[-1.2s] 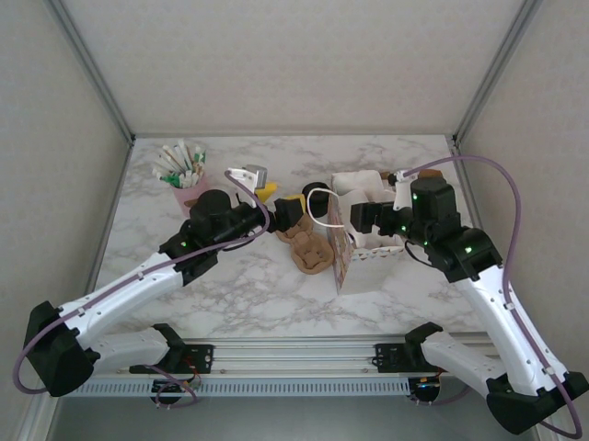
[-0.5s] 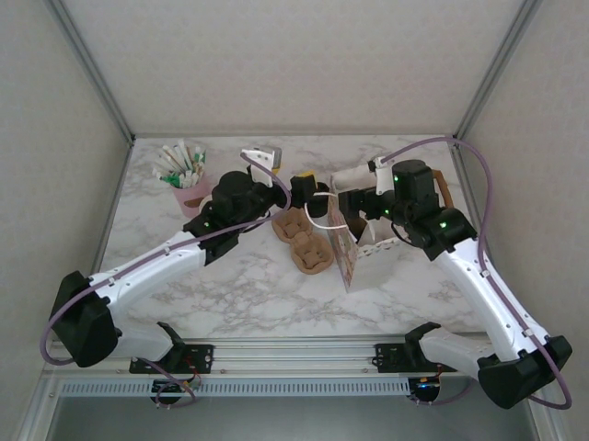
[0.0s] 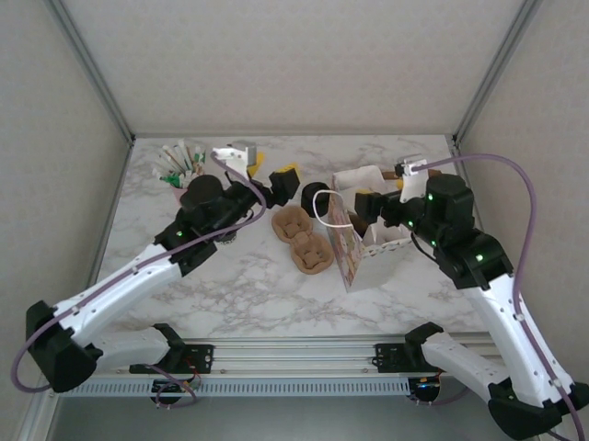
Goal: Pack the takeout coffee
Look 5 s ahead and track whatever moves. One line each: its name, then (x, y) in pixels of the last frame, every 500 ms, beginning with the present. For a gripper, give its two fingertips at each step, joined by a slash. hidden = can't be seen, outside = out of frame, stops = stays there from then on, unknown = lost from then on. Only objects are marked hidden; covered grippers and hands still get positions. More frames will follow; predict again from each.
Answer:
robot's left gripper: (264, 154)/(295, 164) (207, 176)/(239, 183) (195, 204)/(228, 204) (167, 201)/(198, 191) (141, 230)/(169, 211) (134, 237)/(163, 218) (142, 233)/(171, 216) (142, 221)/(172, 206) (142, 218)/(173, 204) (147, 218)/(178, 206) (147, 217)/(178, 205)
robot's right gripper: (360, 192)/(396, 183) (405, 207)/(446, 200) (415, 218)/(457, 219) (412, 199)/(454, 205) (447, 199)/(481, 220) (440, 218)/(467, 239) (436, 220)/(462, 240) (415, 219)/(443, 234) (400, 214)/(431, 223) (396, 217)/(428, 223) (385, 215)/(417, 218)

